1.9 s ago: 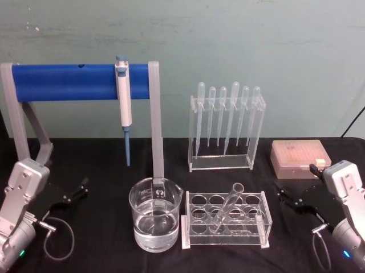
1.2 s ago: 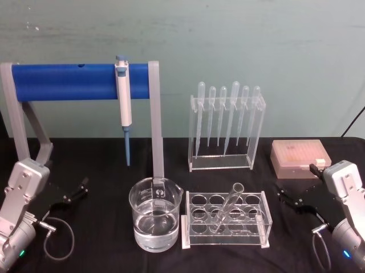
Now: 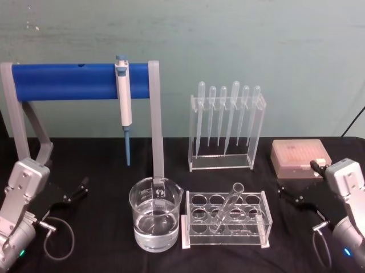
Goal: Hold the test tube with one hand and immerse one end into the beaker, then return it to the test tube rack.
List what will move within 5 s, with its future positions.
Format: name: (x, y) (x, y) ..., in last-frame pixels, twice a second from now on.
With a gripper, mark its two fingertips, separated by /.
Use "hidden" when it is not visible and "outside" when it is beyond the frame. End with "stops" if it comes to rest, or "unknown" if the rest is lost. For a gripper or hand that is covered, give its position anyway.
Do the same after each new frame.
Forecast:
glass test tube: (226, 208) (226, 208) (226, 208) (226, 208) (226, 208) (226, 208) (226, 208) (227, 208) (229, 205) (229, 200) (227, 186)
robot's right gripper: (280, 182)/(312, 164) (283, 177)/(316, 157) (262, 224)/(283, 190) (237, 229)/(251, 191) (224, 214)/(239, 179) (219, 211)/(234, 177) (216, 207)/(231, 174) (218, 201)/(229, 178) (223, 194)/(227, 186) (223, 187)/(226, 179) (217, 172)/(220, 165)

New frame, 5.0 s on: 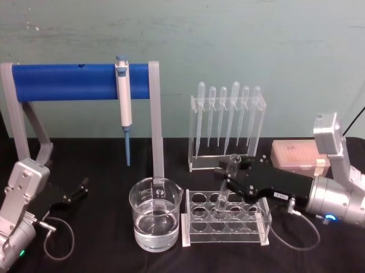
glass test tube: (227, 186) (227, 172) (217, 153) (181, 144) (162, 158) (161, 178) (160, 190) (159, 193) stops
robot's right gripper: (217, 172)/(220, 165) (217, 155)/(221, 148) (205, 133)/(208, 126) (166, 125)/(170, 117) (148, 141)/(152, 133) (147, 167)/(150, 159) (146, 179)/(148, 170) stops

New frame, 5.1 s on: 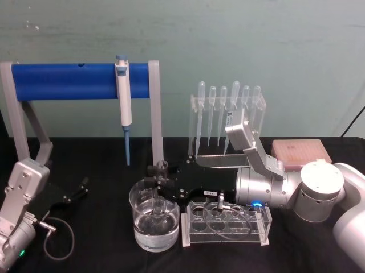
glass test tube: (160, 194) (160, 194) (160, 194) (160, 194) (160, 194) (160, 194) (160, 194) (160, 194) (160, 184) (162, 169) (165, 153)
robot's right gripper: (147, 181)/(150, 173) (147, 181)/(150, 173) (147, 181)/(150, 173) (147, 181)/(150, 173) (147, 181)/(150, 173) (147, 181)/(150, 173) (147, 181)/(150, 173) (147, 181)/(150, 173) (146, 173)/(149, 164) (145, 153)/(148, 144) (149, 135)/(152, 126)

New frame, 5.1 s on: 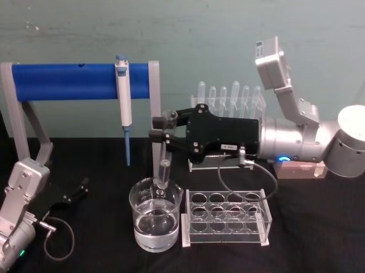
glass test tube: (166, 150) (198, 159) (223, 172) (227, 181) (227, 184) (226, 184) (225, 189) (223, 197) (221, 203) (223, 206) (224, 208)
robot's right gripper: (152, 135)/(155, 126) (186, 145)/(189, 135) (213, 161)/(216, 151) (215, 170)/(218, 160) (217, 172)/(220, 162) (215, 171)/(218, 162) (215, 178)/(218, 169) (211, 187)/(214, 178) (210, 194)/(213, 185) (210, 196)/(213, 186) (205, 203)/(214, 176)

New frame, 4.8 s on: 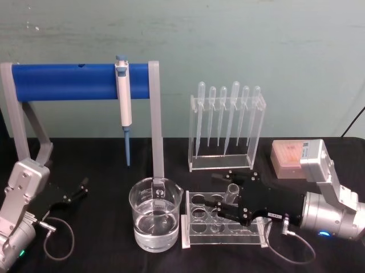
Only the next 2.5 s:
robot's right gripper: (207, 200)/(213, 180) (203, 200)/(216, 163) (214, 167)/(237, 130) (244, 147)/(277, 125) (238, 166)/(268, 151) (236, 167)/(266, 151)

